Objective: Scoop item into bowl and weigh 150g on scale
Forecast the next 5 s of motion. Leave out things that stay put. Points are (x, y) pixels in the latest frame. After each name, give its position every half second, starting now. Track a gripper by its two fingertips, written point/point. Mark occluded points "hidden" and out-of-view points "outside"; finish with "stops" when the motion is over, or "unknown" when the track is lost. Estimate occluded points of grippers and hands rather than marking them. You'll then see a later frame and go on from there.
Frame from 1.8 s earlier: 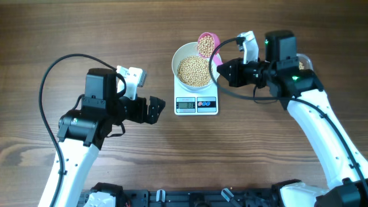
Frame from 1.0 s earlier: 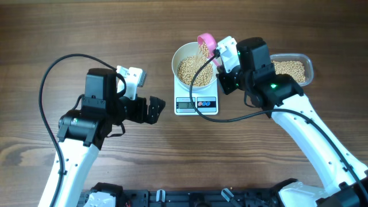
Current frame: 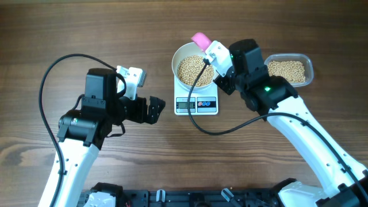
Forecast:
pink scoop: (205, 45) (200, 48) (204, 51) (243, 57) (283, 64) (294, 67) (288, 68) (283, 69) stops
robot's right gripper: (220, 64)/(220, 64) (213, 66)/(213, 66) (221, 63)/(221, 63) (278, 73)/(278, 73) (299, 82)/(300, 82) (303, 86)/(304, 86) (292, 88)/(292, 88) (282, 87)/(282, 87) (286, 86)/(286, 86) (281, 83)/(281, 84) (281, 81)/(281, 81)

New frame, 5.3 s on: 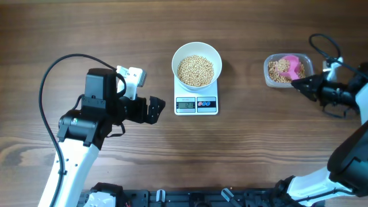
pink scoop: (290, 67) (298, 66) (292, 59) (279, 51) (239, 59) (203, 68) (201, 52) (198, 50) (200, 49) (200, 48) (200, 45)
robot's right gripper: (293, 83)/(293, 83) (303, 85)/(303, 85) (303, 78)/(303, 78) (288, 71)/(288, 71) (232, 75)/(232, 75) (215, 82)/(216, 82) (213, 70)/(213, 70) (212, 69)/(212, 69) (216, 68)/(216, 67) (217, 66)/(217, 65) (217, 60)/(217, 60)

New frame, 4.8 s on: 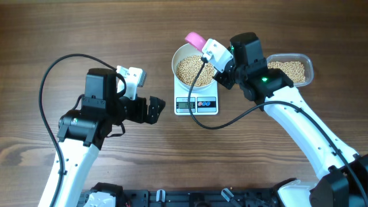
pink scoop: (199, 45) (202, 44) (242, 36) (287, 49) (299, 61) (297, 68) (286, 70) (280, 70) (293, 67) (287, 69) (282, 69)
robot's right gripper: (216, 61)/(216, 61) (217, 62)/(217, 62) (244, 52)/(245, 52) (289, 71)/(289, 71) (301, 81)/(301, 81) (300, 85)/(301, 85) (292, 87)/(292, 87) (286, 88)/(286, 88) (298, 86)/(298, 86) (290, 89)/(290, 89) (285, 87)/(285, 87)

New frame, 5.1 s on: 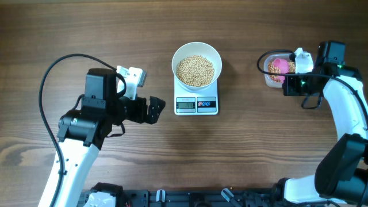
pink scoop: (281, 68) (281, 68) (291, 69) (283, 64) (264, 55) (244, 46) (231, 44) (222, 47) (213, 50) (207, 56) (208, 53)
robot's right gripper: (283, 86)/(283, 86) (280, 84)/(280, 84) (290, 86)/(290, 86) (301, 82)/(301, 82) (296, 73)/(296, 73) (268, 68)/(268, 68) (228, 68)/(228, 68) (219, 73)/(219, 73) stops

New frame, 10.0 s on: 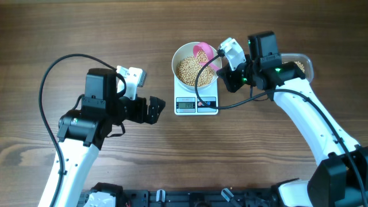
pink scoop: (205, 55) (205, 56) (204, 55) (204, 52) (204, 49) (205, 46) (208, 43) (210, 41) (211, 40) (220, 38) (221, 36)
robot's right gripper: (218, 73)/(219, 73) (219, 73)/(219, 73) (217, 73)/(217, 73) (217, 73)/(217, 73) (214, 69)/(214, 69) (217, 64)/(218, 64) (221, 60)/(221, 60) (221, 60)/(221, 60) (221, 60)/(221, 60) (229, 57)/(229, 57) (229, 56)/(229, 56)

